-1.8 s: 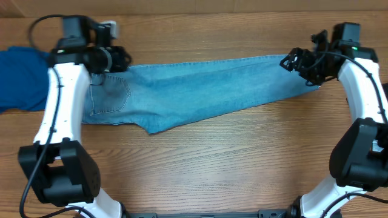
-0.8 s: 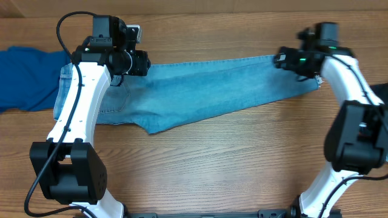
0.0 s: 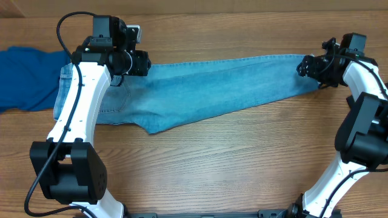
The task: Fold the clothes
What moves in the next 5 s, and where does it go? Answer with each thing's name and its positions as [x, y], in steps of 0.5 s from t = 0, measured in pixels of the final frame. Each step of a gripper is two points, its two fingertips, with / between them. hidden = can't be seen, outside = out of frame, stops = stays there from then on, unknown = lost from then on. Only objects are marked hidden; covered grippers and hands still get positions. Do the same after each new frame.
light blue denim jeans: [178, 92] [178, 92] [186, 93] [198, 94] [202, 94] [201, 94] [204, 99] stops
robot's left gripper: [136, 64]/[150, 65] [136, 65]/[150, 65] [136, 67]/[150, 67] [131, 78]/[145, 78] [117, 86]/[124, 85] [110, 96]/[115, 94] [109, 100]/[114, 98] [107, 101]/[113, 99] [106, 98]/[114, 95] stops
robot's right gripper: [298, 69]/[320, 77] [299, 80]/[313, 86] [308, 85]/[310, 86] [332, 94]/[333, 94] [332, 94]/[332, 94] [334, 96]/[334, 96] [343, 89]/[353, 100] [317, 40]/[331, 48] [208, 72]/[223, 63] [210, 88]/[223, 76] [212, 95]/[223, 85]

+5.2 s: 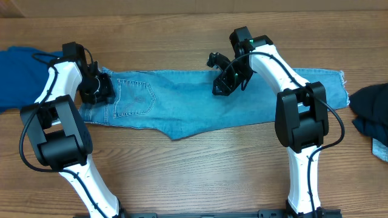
robot's left gripper: [107, 99]/[114, 95] [107, 99]/[115, 95] [107, 99]/[115, 95] [106, 98]/[115, 95] [105, 95]/[113, 90] [102, 94]/[110, 90] [96, 96]/[105, 91] [102, 74]/[111, 71] [115, 75]/[125, 74] [90, 93]/[100, 91] [89, 93]/[99, 91]
robot's right gripper: [214, 93]/[221, 87] [218, 86]/[220, 85] [220, 78]/[220, 78] [222, 70]/[242, 63] [257, 68]/[280, 76] [273, 81]/[286, 89] [302, 78]/[315, 90] [300, 62]/[318, 77] [258, 68]/[278, 78] [259, 89]/[275, 98] [263, 104]/[277, 111]

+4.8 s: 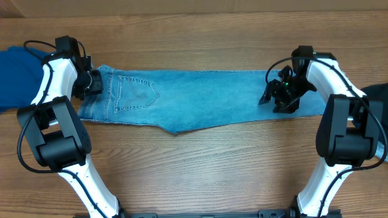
light blue denim jeans: [204, 97] [207, 97] [214, 98] [221, 99] [227, 100] [218, 98] [187, 96] stops
robot's left gripper: [90, 93]/[100, 91] [85, 95]/[96, 92] [81, 96]/[90, 94] [97, 73]/[109, 71] [127, 95]/[136, 94] [114, 92]/[124, 90] [82, 99]/[92, 96] [83, 98]/[94, 95] [83, 100]/[96, 97] [87, 66]/[103, 60] [94, 21]/[112, 19]
robot's right gripper: [259, 104]/[273, 112] [288, 103]/[302, 112] [311, 103]/[328, 115] [290, 76]/[310, 89] [291, 65]/[311, 80] [290, 66]/[309, 80] [292, 71]/[310, 82] [287, 79]/[303, 90] [313, 86]/[332, 99] [318, 57]/[338, 74] [315, 39]/[331, 59]

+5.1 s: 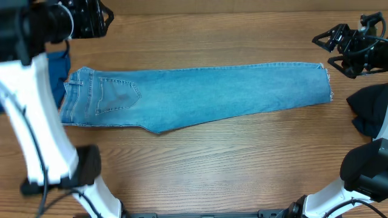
light blue denim jeans: [187, 96] [187, 96] [187, 96] [187, 96] [187, 96] [187, 96] [187, 96] [191, 93] [194, 90] [227, 87] [224, 87]
robot's left gripper: [90, 16]/[111, 15] [67, 33]/[114, 39] [71, 31]/[116, 36] stops
robot's right gripper: [314, 40]/[329, 61] [319, 45]/[338, 66] [320, 70]/[339, 90] [329, 79]/[347, 98] [319, 78]/[332, 96] [309, 75]/[321, 93] [308, 82]/[314, 91] [306, 84]/[307, 86] [318, 58]/[319, 59] [361, 40]/[363, 43] [338, 26]/[339, 28]

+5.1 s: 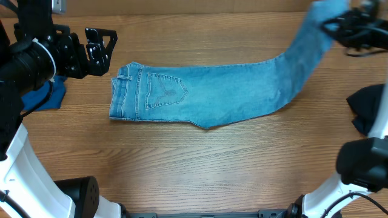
light blue denim jeans: [221, 87] [197, 90] [189, 90] [186, 92] [183, 93] stops
robot's right gripper: [315, 24]/[317, 25] [232, 31]/[235, 32] [186, 50]/[189, 51] [158, 74]/[162, 74] [143, 82]/[151, 84] [123, 87]/[142, 89] [144, 81]/[158, 81] [138, 106]/[151, 104] [131, 89]/[146, 86] [159, 91]/[176, 90] [234, 53]/[253, 60]

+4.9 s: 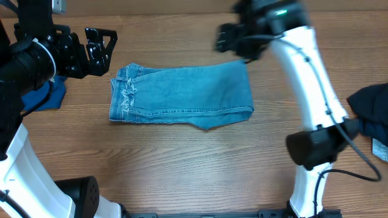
robot's right gripper: [218, 49]/[238, 55] [237, 108]/[249, 111] [243, 106]/[254, 109] [241, 71]/[267, 77] [266, 71]/[283, 83] [244, 84]/[259, 95] [227, 89]/[241, 97] [234, 95]/[237, 97] [255, 64]/[267, 71] [246, 80]/[259, 90] [225, 87]/[236, 97]

